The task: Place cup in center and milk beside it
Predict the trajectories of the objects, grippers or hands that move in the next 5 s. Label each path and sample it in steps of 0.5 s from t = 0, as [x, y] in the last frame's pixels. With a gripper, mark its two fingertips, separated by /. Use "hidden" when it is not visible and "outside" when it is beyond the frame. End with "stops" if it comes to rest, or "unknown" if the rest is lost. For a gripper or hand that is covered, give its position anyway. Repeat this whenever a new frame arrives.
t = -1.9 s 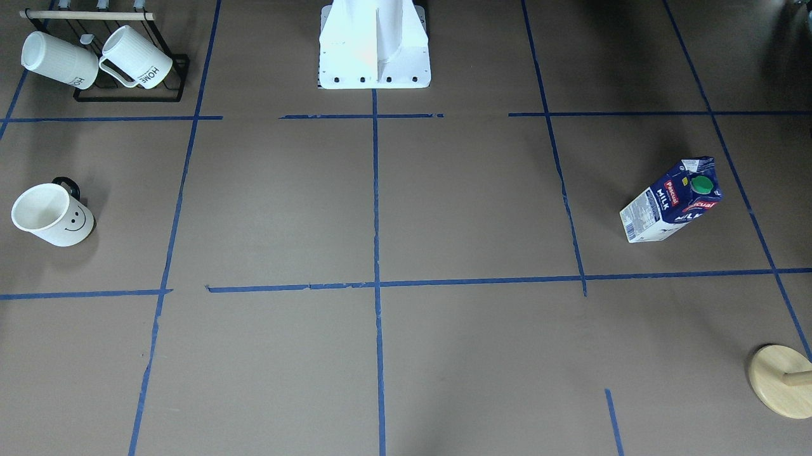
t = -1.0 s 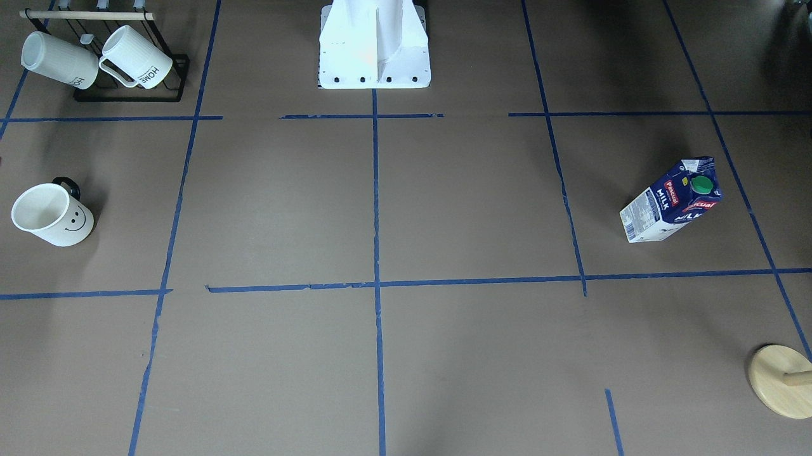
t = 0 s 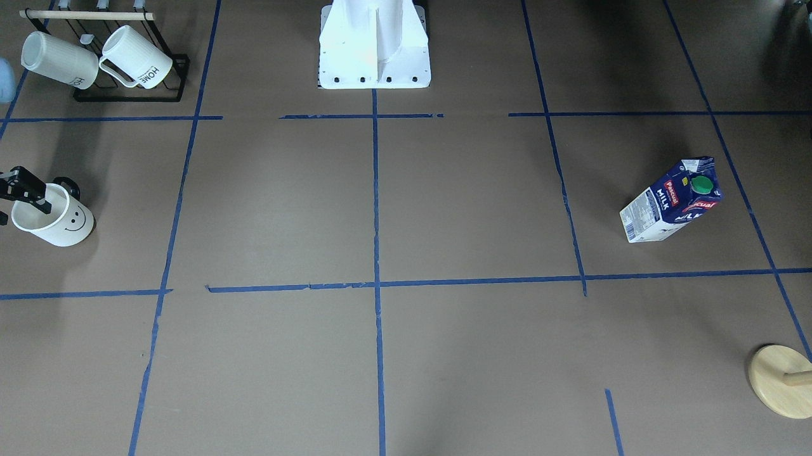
white smiley mug with black handle: [53, 213] [58, 213] [91, 216] [227, 223] [319, 229] [346, 230] [360, 231] stops
robot's left gripper: outside outside outside outside/[811, 136] outside/[811, 136] outside/[811, 136] outside outside outside/[809, 164] outside/[788, 158] [770, 178]/[720, 174]
robot's right gripper: [50, 208]/[6, 220] [43, 215]/[32, 217] [77, 226]/[74, 226] [206, 232]/[203, 232] [320, 231]/[317, 230] [343, 229]/[340, 228] [357, 228]/[324, 224] [296, 222]/[241, 221] [119, 230]/[54, 242] outside outside

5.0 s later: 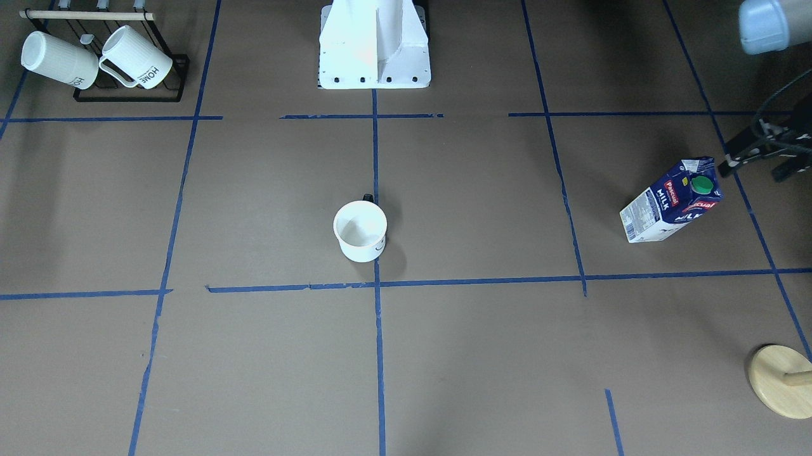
blue and white milk carton: [671, 201] [671, 201] [671, 202] [669, 202] [655, 208] [582, 208] [504, 206] [425, 203] [409, 205] stops
robot's left gripper: [772, 177]/[722, 173] [737, 178]/[689, 178] [718, 183]/[671, 182] [709, 192]/[666, 191] [679, 201]/[658, 200] [583, 198]/[560, 199] [455, 196]/[432, 197] [425, 197]/[403, 198] [431, 200]/[395, 201] [487, 200]/[431, 200] [663, 202]/[606, 192]

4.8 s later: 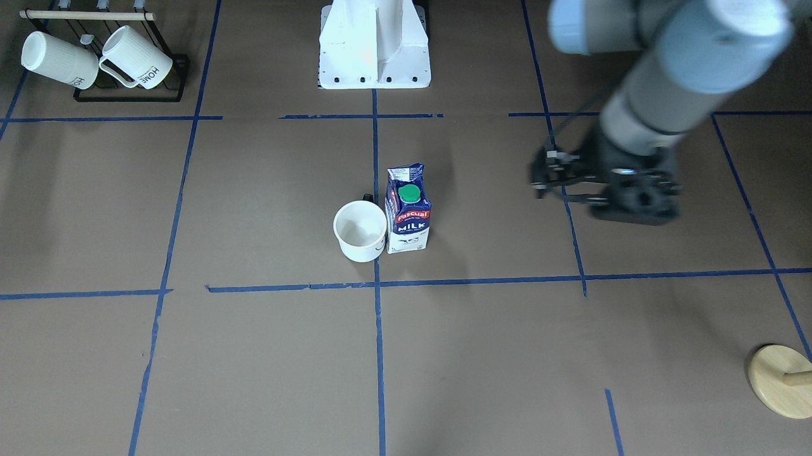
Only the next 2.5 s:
robot's left gripper: [597, 200]/[539, 194] [790, 195]/[733, 182] outside/[803, 144] outside/[804, 125] outside outside

